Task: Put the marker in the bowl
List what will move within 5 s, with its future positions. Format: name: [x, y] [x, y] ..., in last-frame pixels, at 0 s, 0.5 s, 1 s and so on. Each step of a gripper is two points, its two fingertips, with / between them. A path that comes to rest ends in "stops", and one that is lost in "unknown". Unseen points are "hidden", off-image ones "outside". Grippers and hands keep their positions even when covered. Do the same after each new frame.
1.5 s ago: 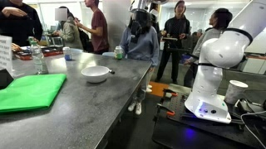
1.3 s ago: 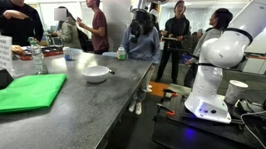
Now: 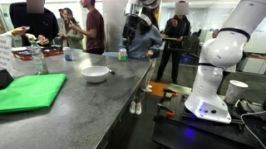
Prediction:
marker with black cap: [109, 70] [109, 70] [109, 70] [109, 70] [109, 70] [108, 68] [108, 66] [103, 57] [99, 61] [97, 68] [94, 75]
gripper: [129, 45]/[124, 45] [120, 55]/[111, 56] [117, 61]/[107, 62] [118, 67]/[109, 69] [115, 69]/[109, 70] [113, 71]/[110, 72] [110, 69]/[109, 69] [105, 58]/[103, 58] [100, 61]/[98, 61] [98, 66]/[96, 67] [99, 65]/[92, 67]

